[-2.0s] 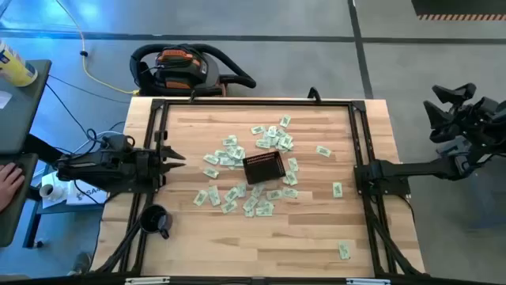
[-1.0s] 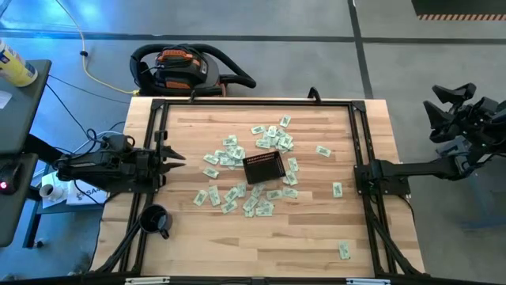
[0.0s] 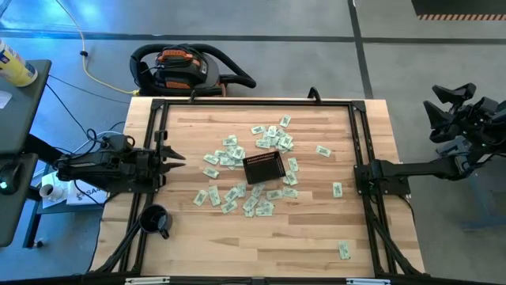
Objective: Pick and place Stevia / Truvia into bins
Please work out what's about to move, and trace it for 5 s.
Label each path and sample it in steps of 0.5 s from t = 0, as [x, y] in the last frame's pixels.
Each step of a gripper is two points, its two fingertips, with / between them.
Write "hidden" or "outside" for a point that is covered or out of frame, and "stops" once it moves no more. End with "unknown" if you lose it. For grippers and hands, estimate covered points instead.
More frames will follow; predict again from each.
robot's left gripper: [186, 159]/[186, 165] [186, 159]/[186, 165] [186, 159]/[186, 165] [190, 146]/[189, 149] [186, 132]/[186, 133] [182, 125]/[181, 125] [188, 126]/[187, 125] [192, 129]/[192, 128] [194, 132]/[195, 132] stops
robot's right gripper: [423, 101]/[429, 86] [423, 101]/[429, 86] [423, 101]/[429, 86] [423, 101]/[430, 86] [423, 101]/[429, 86] [431, 97]/[430, 86] [439, 86]/[437, 79] [371, 112]/[377, 102] [335, 156]/[342, 147] [316, 156]/[325, 151] [322, 151]/[330, 145]

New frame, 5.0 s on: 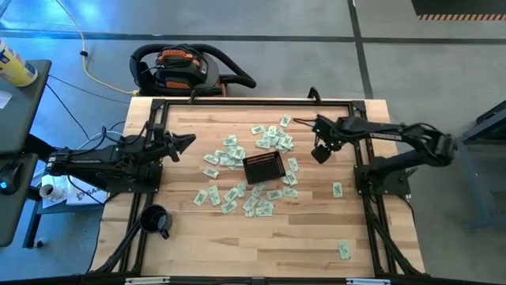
green sweetener packet: hidden [323, 150] hidden hidden hidden hidden hidden [268, 172] stops
robot's right gripper: [322, 151]/[330, 145] [323, 157]/[329, 147] [321, 153]/[328, 145] [320, 152]/[322, 150] [289, 141]/[289, 140] [276, 166]/[276, 166] [267, 165]/[268, 157] [274, 127]/[281, 119] [281, 113]/[291, 111] [282, 120]/[289, 117] [280, 121]/[284, 120]

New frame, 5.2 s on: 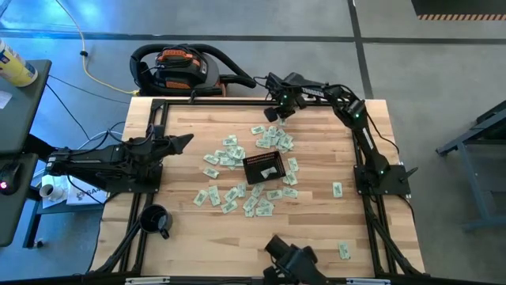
green sweetener packet: [283, 120] hidden hidden hidden hidden hidden [270, 166] [270, 166] [270, 166] hidden hidden
robot's right gripper: [281, 121]/[281, 121] [273, 118]/[273, 118] [267, 127]/[267, 127] [265, 155]/[265, 155] [272, 164]/[272, 163] [276, 163]/[277, 152] [307, 173]/[318, 166] [327, 188]/[340, 187] [331, 190]/[342, 189] [323, 181]/[324, 181] [280, 161]/[280, 160]

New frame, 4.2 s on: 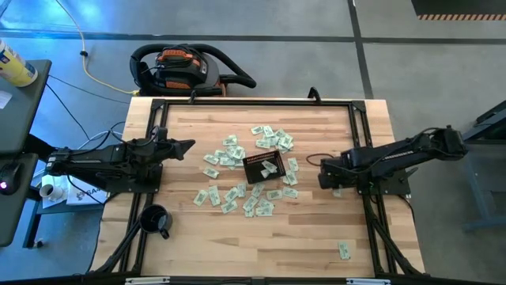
green sweetener packet: [338, 189] hidden hidden hidden hidden hidden [272, 166] stops
robot's left gripper: [194, 140]/[195, 141] [193, 140]/[195, 140] [194, 141]/[196, 142] [195, 143]/[196, 143] [195, 143]/[196, 144] [195, 144]/[197, 145] [195, 144]/[197, 145] [196, 147]/[198, 147] [197, 150]/[198, 151] [197, 153]/[199, 154] [198, 154]/[199, 155]
robot's right gripper: [333, 188]/[339, 188] [303, 171]/[303, 171] [270, 163]/[271, 162] [275, 167]/[280, 158] [308, 208]/[317, 201] [331, 238]/[342, 233] [343, 254]/[352, 246] [341, 251]/[350, 243] [338, 250]/[349, 245] [340, 253]/[341, 253] [284, 201]/[285, 201]

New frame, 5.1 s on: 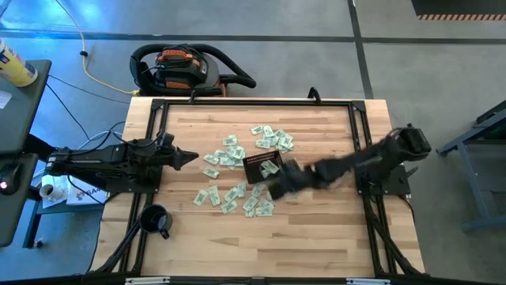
green sweetener packet: hidden hidden hidden [294, 164] [295, 165] hidden hidden [265, 167] stops
robot's left gripper: [198, 154]/[199, 155] [198, 154]/[199, 155] [197, 145]/[198, 146] [197, 144]/[198, 145] [196, 142]/[197, 143] [196, 142]/[197, 143] [195, 142]/[197, 142] [197, 145]/[198, 146] stops
robot's right gripper: [276, 187]/[276, 187] [261, 166]/[264, 165] [290, 162]/[299, 156] [289, 165]/[298, 161] [294, 166]/[301, 164] [290, 148]/[291, 148] [269, 161]/[269, 160] [276, 160]/[284, 157] [295, 183]/[303, 178] [290, 184]/[299, 180] [302, 176]/[307, 173]

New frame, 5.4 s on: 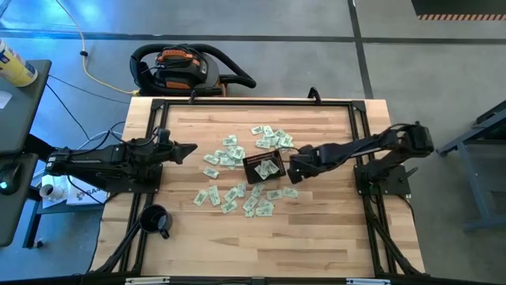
green sweetener packet: hidden [301, 170] [301, 170] hidden hidden hidden hidden hidden hidden hidden [264, 165]
robot's right gripper: [304, 171]/[305, 171] [269, 162]/[270, 162] [269, 163]/[274, 158] [298, 177]/[302, 167] [301, 177]/[302, 166] [297, 173]/[296, 163] [302, 177]/[300, 167] [299, 174]/[301, 169] [272, 156]/[272, 155] [264, 163]/[269, 158] [282, 137]/[290, 132]

